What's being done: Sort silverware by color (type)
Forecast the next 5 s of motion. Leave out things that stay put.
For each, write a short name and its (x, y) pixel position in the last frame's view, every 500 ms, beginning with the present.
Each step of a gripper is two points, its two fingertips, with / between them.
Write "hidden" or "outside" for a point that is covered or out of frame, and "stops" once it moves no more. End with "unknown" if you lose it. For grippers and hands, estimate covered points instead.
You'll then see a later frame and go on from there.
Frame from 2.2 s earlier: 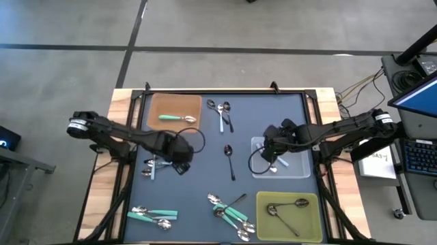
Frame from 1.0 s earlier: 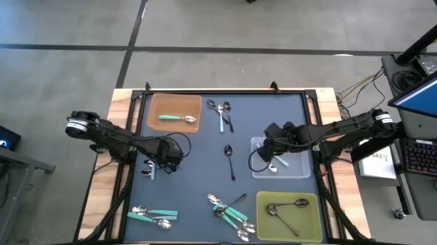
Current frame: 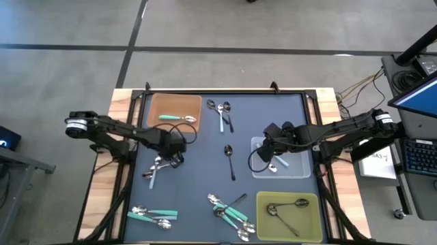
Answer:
black spoon: (169, 153) (182, 140) (210, 127) (229, 125) (241, 125) (244, 125) (246, 127) (255, 145) (270, 174) (279, 199) (279, 220)
robot's left gripper: (170, 153)/(170, 153) (190, 137)/(190, 137) (215, 118)/(215, 118) (233, 119)/(233, 119) (244, 119)/(244, 119) (248, 119)/(248, 119) (248, 121)/(248, 121) (242, 130)/(242, 130) (225, 141)/(225, 141) (225, 141)/(225, 141) (202, 149)/(202, 149)
robot's right gripper: (264, 142)/(269, 137) (264, 142)/(268, 137) (255, 140)/(260, 136) (240, 136)/(244, 133) (240, 134)/(245, 131) (240, 131)/(244, 129) (242, 131)/(242, 131) (260, 131)/(260, 131) (276, 186)/(276, 186) (294, 211)/(294, 211) (289, 219)/(290, 218)

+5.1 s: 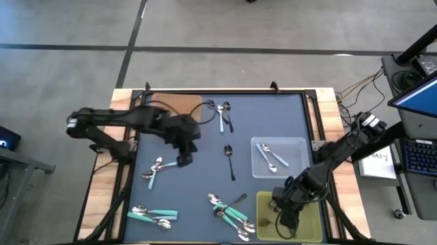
spoon with light blue handle: (155, 173) (155, 173) (155, 173) (155, 173) (155, 173) (154, 174) (152, 174) (163, 163) (183, 146) (204, 131) (216, 127)
robot's left gripper: (196, 150)/(196, 150) (171, 162)/(171, 163) (163, 166)/(166, 171) (153, 170)/(157, 173) (153, 170)/(157, 172) (154, 172)/(157, 174) (155, 174)/(156, 174) (167, 169)/(167, 169) (192, 145)/(192, 145) (205, 123)/(205, 123) (220, 120)/(221, 120)
robot's right gripper: (288, 219)/(288, 217) (278, 213)/(281, 209) (266, 199)/(270, 195) (258, 187)/(262, 183) (256, 181)/(260, 178) (255, 180)/(258, 176) (253, 180)/(256, 176) (245, 171)/(249, 167) (218, 133)/(220, 131) stops

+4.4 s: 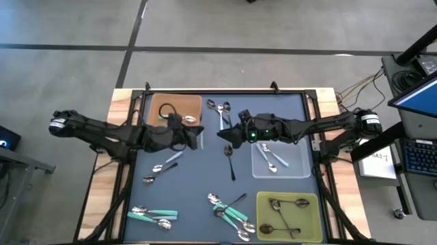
spoon with light blue handle: (201, 132) (213, 127) (223, 124) (226, 124) (246, 131) (272, 155) (271, 164) stops
black spoon: (160, 173) (160, 173) (160, 173) (160, 173) (160, 173) (160, 173) (160, 173) (160, 173) (160, 173) (162, 173) (173, 170)
robot's left gripper: (203, 127)/(203, 127) (218, 121)/(218, 121) (222, 120)/(222, 121) (221, 122)/(223, 123) (215, 123)/(219, 126) (210, 133)/(214, 136) (180, 156)/(184, 160) (163, 170)/(167, 173) (154, 173)/(159, 176) (157, 176)/(161, 177) (165, 177)/(165, 177)
robot's right gripper: (218, 133)/(220, 131) (217, 133)/(220, 131) (218, 132)/(219, 131) (220, 132)/(220, 132) (252, 142)/(252, 142) (286, 161)/(287, 160) (284, 164)/(288, 158) (278, 161)/(282, 156) (277, 160)/(280, 155) stops

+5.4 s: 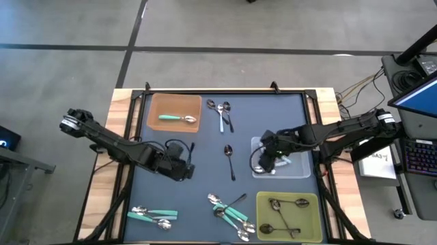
black spoon: (188, 161) (206, 146) (217, 149) (222, 150) (233, 147) (266, 162) (287, 187) (287, 202) (281, 210) (276, 216) (273, 212)
robot's left gripper: (188, 166)/(188, 166) (208, 153)/(208, 153) (222, 155)/(222, 155) (222, 154)/(222, 154) (223, 151)/(225, 152) (209, 138)/(213, 141) (198, 128)/(203, 132) (191, 124)/(195, 128) (175, 130)/(178, 135) (164, 153)/(167, 157) (167, 154)/(171, 157)
robot's right gripper: (259, 157)/(262, 152) (225, 139)/(228, 136) (216, 140)/(218, 137) (219, 139)/(220, 138) (224, 134)/(224, 134) (267, 159)/(267, 159) (283, 190)/(283, 190) (280, 212)/(280, 212) (278, 219)/(279, 216) (281, 219)/(282, 215) (278, 213)/(278, 207)

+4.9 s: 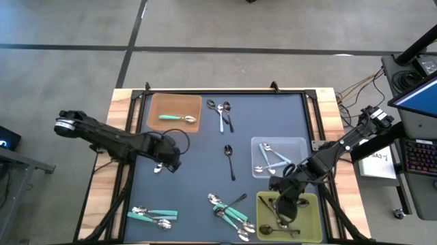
spoon with light blue handle: (165, 159) (165, 159) (169, 159) (189, 157) (209, 153) (210, 148) (212, 143) (217, 145) (221, 147) (229, 147) (261, 151)
robot's left gripper: (167, 157)/(170, 159) (165, 154)/(169, 156) (167, 157)/(169, 158) (194, 157)/(194, 157) (212, 152)/(212, 152) (214, 148)/(214, 148) (213, 141)/(214, 141) (220, 144)/(220, 144) (224, 145)/(224, 145) (223, 144)/(225, 145) (225, 149)/(227, 152)
robot's right gripper: (277, 214)/(278, 207) (278, 213)/(278, 207) (277, 213)/(278, 206) (269, 203)/(270, 196) (255, 177)/(257, 171) (232, 141)/(237, 138) (220, 137)/(224, 135) (220, 136)/(223, 135) (220, 136)/(223, 135) (221, 135)/(222, 135) (257, 142)/(257, 141)

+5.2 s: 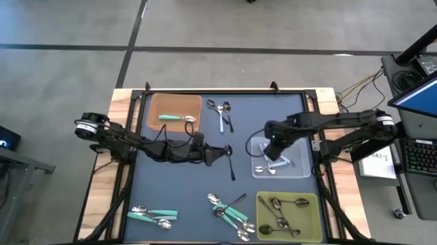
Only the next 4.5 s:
spoon with mint green handle: (155, 211) (155, 211) (155, 211) hidden hidden (155, 211) (155, 211) (155, 210) (155, 207) (165, 193)
robot's left gripper: (225, 150)/(227, 152) (222, 171)/(224, 173) (193, 222)/(197, 222) (177, 213)/(183, 213) (160, 204)/(166, 209) (162, 200)/(165, 207) (159, 204)/(160, 212) (156, 206)/(158, 213) (156, 203)/(157, 207) (164, 195)/(165, 196)
robot's right gripper: (274, 146)/(275, 146) (278, 153)/(282, 147) (279, 154)/(282, 147) (274, 154)/(276, 147) (269, 153)/(272, 147) (267, 155)/(272, 150) (267, 159)/(272, 154) stops

